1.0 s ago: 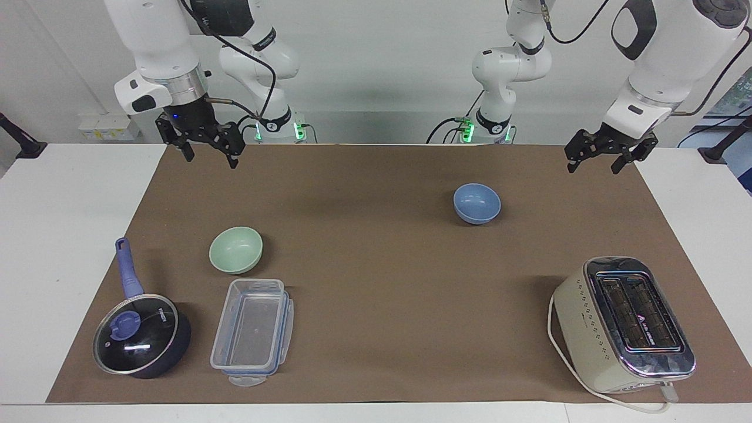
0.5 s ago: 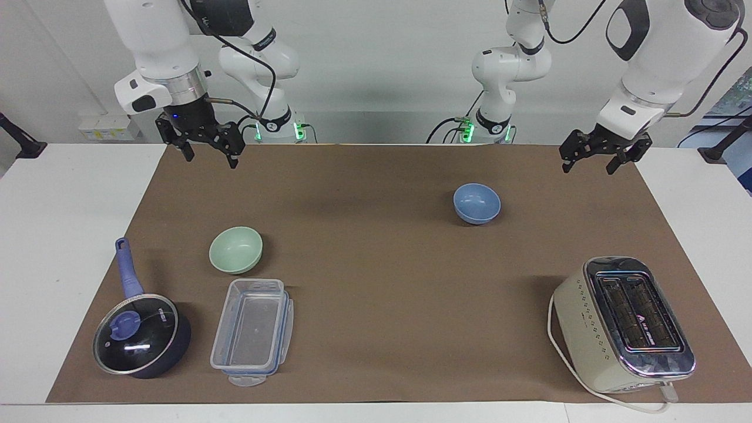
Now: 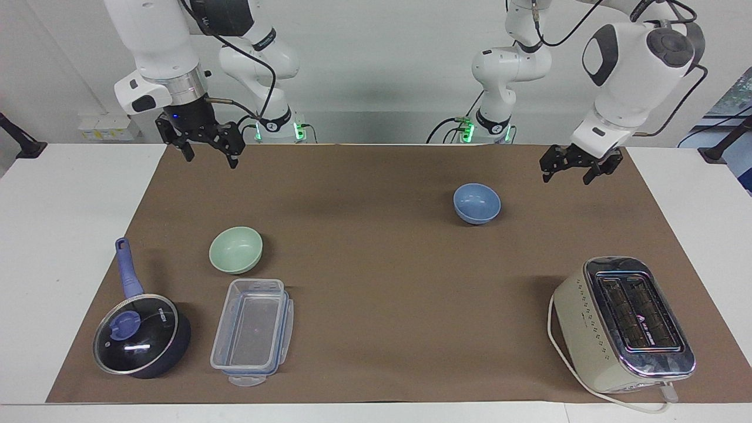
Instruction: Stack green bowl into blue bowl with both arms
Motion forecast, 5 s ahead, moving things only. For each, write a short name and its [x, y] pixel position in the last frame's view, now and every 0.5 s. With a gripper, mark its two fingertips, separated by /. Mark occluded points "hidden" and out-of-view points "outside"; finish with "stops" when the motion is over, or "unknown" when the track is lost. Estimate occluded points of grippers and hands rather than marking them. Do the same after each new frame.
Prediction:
blue bowl: [477, 203] [477, 203] [476, 205] [461, 210] [419, 208] [381, 199] stops
robot's left gripper: [546, 180]/[584, 181] [500, 200]/[533, 203] [487, 209]/[506, 210] [488, 216]/[490, 216] [434, 210]/[435, 210] [398, 201]/[405, 203] [416, 212]/[445, 217] [488, 215]/[522, 218] [554, 194]/[593, 196] [566, 178]/[606, 180] [566, 178]/[606, 180]
robot's right gripper: [192, 158]/[233, 165] [192, 158]/[233, 165] [192, 158]/[233, 165] [192, 158]/[233, 165] [192, 158]/[233, 165] [192, 158]/[233, 165] [188, 170]/[230, 174] [162, 226]/[201, 228] [194, 251]/[228, 252] [201, 249]/[231, 249] [210, 253]/[215, 253]

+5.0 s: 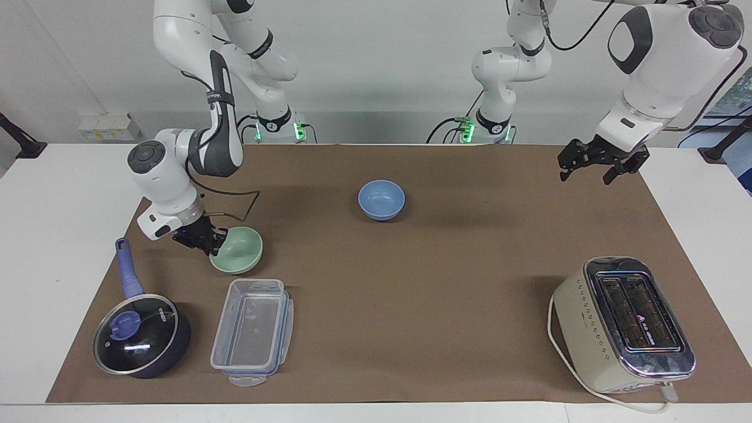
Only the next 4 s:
green bowl: [236, 249] [250, 236] [326, 203] [371, 192] [380, 191] stops
robot's right gripper: [209, 253]/[216, 253] [223, 237]/[225, 237] [300, 207]/[302, 207] [356, 194]/[357, 194] [355, 195]/[356, 194] [356, 195]/[359, 195] [350, 193]/[371, 190] [274, 191]/[311, 191] [201, 161]/[243, 166]

